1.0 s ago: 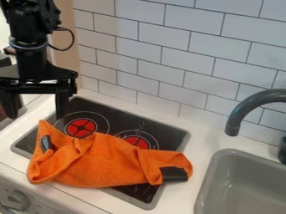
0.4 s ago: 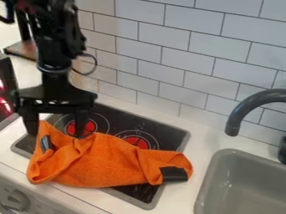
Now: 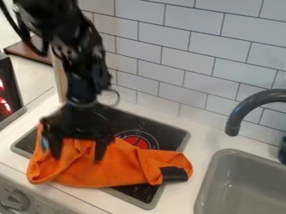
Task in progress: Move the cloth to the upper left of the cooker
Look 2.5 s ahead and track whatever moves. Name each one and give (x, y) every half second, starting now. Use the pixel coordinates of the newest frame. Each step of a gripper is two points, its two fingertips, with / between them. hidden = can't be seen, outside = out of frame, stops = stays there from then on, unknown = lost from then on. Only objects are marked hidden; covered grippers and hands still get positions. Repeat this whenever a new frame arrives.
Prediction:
orange cloth: (104, 159) (107, 163) (108, 155) (106, 139) (100, 128) (95, 125)
black robot gripper: (57, 159)/(98, 161) (74, 174)/(109, 178) (75, 165)/(110, 169) (76, 147)/(108, 149) (70, 134)/(102, 135) (62, 126)/(96, 126)

